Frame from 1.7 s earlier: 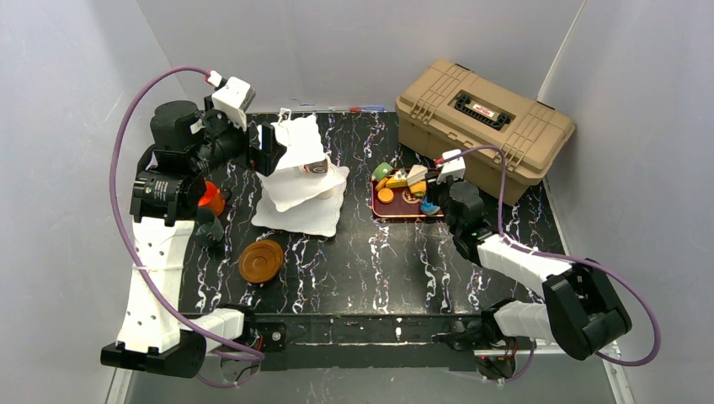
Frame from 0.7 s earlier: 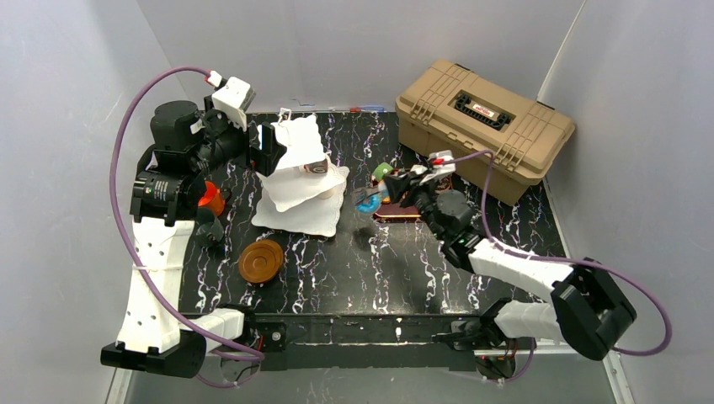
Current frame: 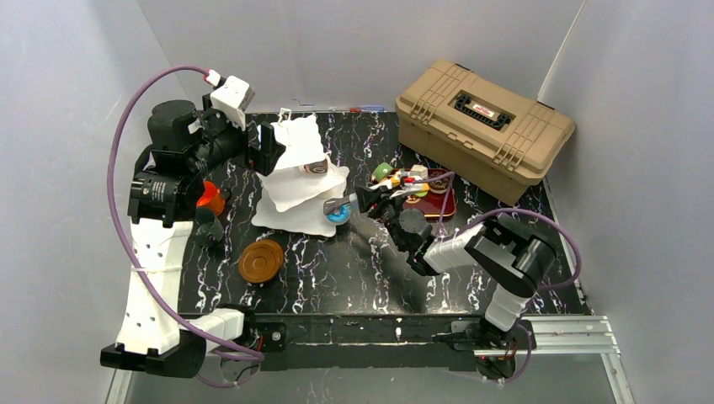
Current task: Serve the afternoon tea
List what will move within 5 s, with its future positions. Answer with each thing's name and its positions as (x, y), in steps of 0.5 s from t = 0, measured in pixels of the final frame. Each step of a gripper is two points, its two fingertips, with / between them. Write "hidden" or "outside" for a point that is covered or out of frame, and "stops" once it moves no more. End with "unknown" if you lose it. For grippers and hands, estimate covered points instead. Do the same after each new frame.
blue frosted donut: (338, 213) (337, 210) (334, 210) (327, 215) (325, 212) (323, 210) (320, 209) (315, 210) stops
metal serving tongs: (349, 200) (349, 197) (347, 197) (342, 202) (341, 200) (340, 198) (338, 197) (335, 197) (332, 196) (340, 193) (361, 184)
robot's right gripper: (356, 185)/(368, 184) (352, 183)/(363, 183) (364, 176)/(374, 176) (357, 185)/(366, 188) (362, 178)/(370, 181) (359, 181)/(366, 185) (356, 182)/(363, 186) (350, 181)/(358, 185) (348, 182)/(357, 185) (355, 178)/(364, 181) (373, 174)/(381, 177)

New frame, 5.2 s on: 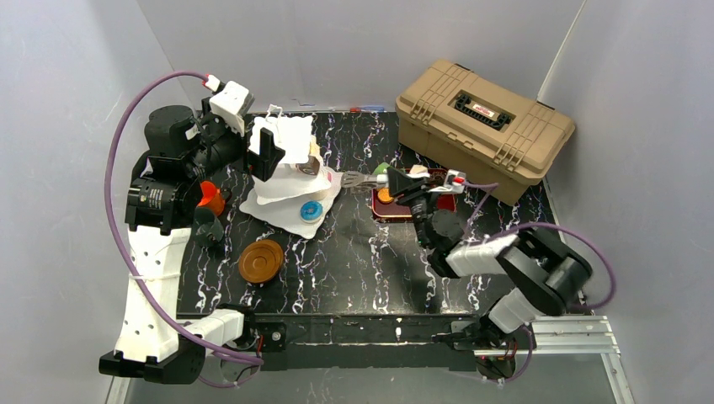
round orange cookie: (385, 195) (385, 195) (385, 195) (385, 196) (385, 196) (385, 196) (386, 196) (382, 190) (372, 176) (323, 142) (306, 142)
metal serving tongs: (369, 180) (405, 184) (421, 187) (409, 185) (396, 183) (386, 182) (386, 182) (382, 176) (373, 164) (322, 132) (305, 132)
robot's left gripper: (249, 130)/(285, 150) (249, 130)/(285, 150) (249, 130)/(285, 150) (249, 130)/(285, 150) (249, 128)/(285, 148) (248, 127)/(285, 147) (248, 127)/(285, 147) (247, 127)/(283, 146) (241, 126)/(278, 140) (232, 125)/(270, 135) (231, 125)/(268, 135)
robot's right gripper: (390, 166)/(398, 168) (415, 169)/(428, 169) (424, 172)/(438, 173) (406, 167)/(418, 166) (392, 167)/(406, 164) (378, 170)/(392, 163) (378, 168)/(390, 162) (378, 168)/(390, 162) (367, 150)/(379, 143) (318, 107)/(330, 97) (299, 110)/(312, 99)

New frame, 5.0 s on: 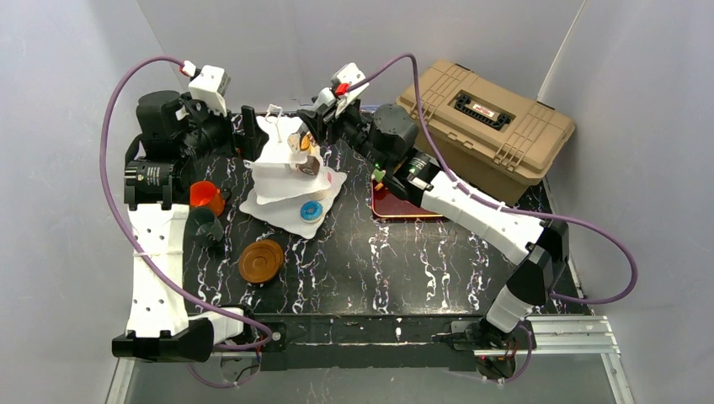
metal serving tongs: (303, 132) (297, 128) (292, 129) (291, 129) (315, 128) (355, 126) (377, 133) (386, 148) stops
robot's right gripper: (299, 110)/(312, 99) (291, 107)/(303, 96) (287, 111)/(300, 100) (286, 106)/(299, 96) (291, 106)/(306, 94) (331, 96)/(345, 87) (389, 127)/(403, 122) (382, 137)/(397, 133) (382, 128)/(398, 126) stops

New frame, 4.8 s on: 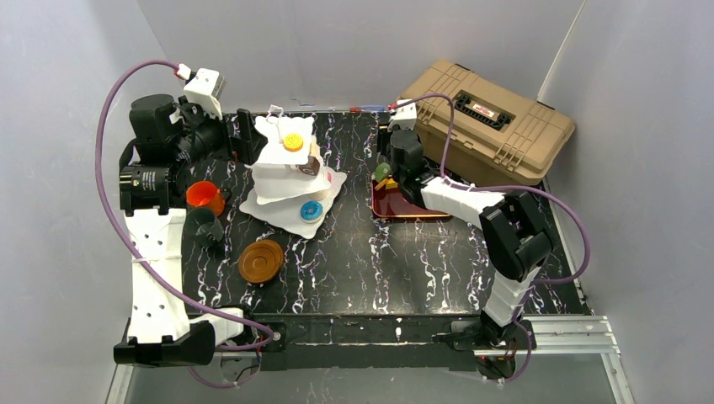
metal serving tongs: (384, 150) (385, 152) (386, 155) (385, 155) (384, 155) (382, 156) (380, 156) (383, 158) (387, 159) (388, 163) (387, 166)
robot's right gripper: (383, 128)/(396, 128) (384, 130)/(397, 130) (388, 126)/(400, 126) (386, 124)/(399, 123) (383, 132)/(395, 130) (380, 132)/(396, 129) (379, 133)/(392, 131) (380, 136)/(391, 134) (382, 135)/(394, 132) (383, 148)/(395, 145) (380, 149)/(394, 146)

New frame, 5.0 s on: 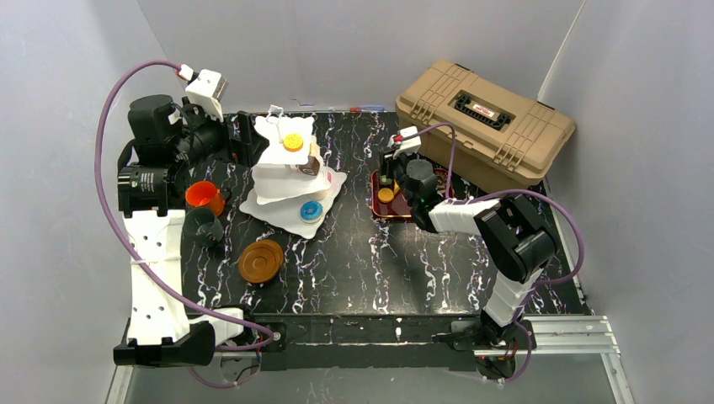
green cake roll: (386, 177) hidden hidden hidden (359, 164) (312, 194) (296, 181) stops
metal serving tongs: (387, 166) (388, 168) (388, 170) (387, 167) (371, 160) (326, 183) (312, 172) (307, 166) (306, 161) (313, 162) (347, 171)
robot's right gripper: (380, 149)/(394, 146) (380, 152)/(395, 148) (382, 154)/(392, 152) (381, 147)/(391, 143) (361, 151)/(372, 145) (315, 174)/(323, 166) (297, 163)/(305, 155) (296, 156)/(305, 150) (295, 153)/(307, 145) (294, 152)/(306, 143) (330, 167)/(342, 159)

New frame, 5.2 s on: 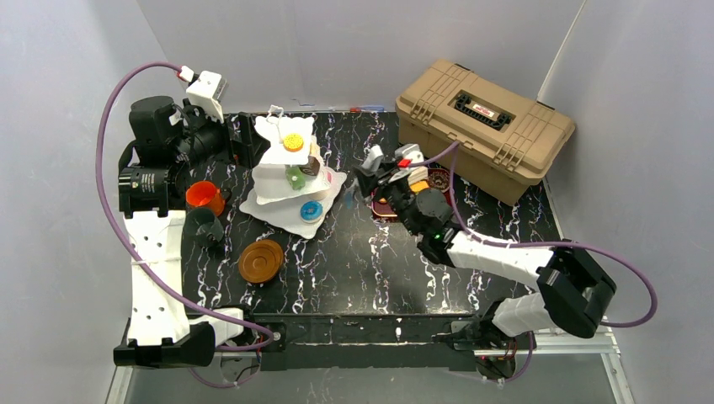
round orange cookie: (384, 195) (384, 195) (385, 195) (385, 194) (383, 187) (359, 160) (299, 153) (274, 149) stops
metal serving tongs: (361, 175) (370, 172) (378, 170) (385, 167) (382, 161) (360, 135) (299, 127) (273, 122) (270, 117) (271, 119) (285, 128)
robot's left gripper: (235, 131)/(269, 141) (235, 131)/(270, 141) (235, 131)/(269, 141) (235, 130)/(269, 140) (234, 129)/(269, 140) (220, 123)/(257, 130) (215, 123)/(252, 127) stops
robot's right gripper: (354, 164)/(367, 157) (385, 158)/(398, 154) (378, 162)/(392, 157) (375, 158)/(386, 153) (376, 155)/(387, 149) (354, 118)/(367, 110) (281, 110)/(294, 99) (257, 112)/(270, 101) (257, 107)/(270, 98) (259, 108)/(273, 99) (269, 105)/(281, 97)

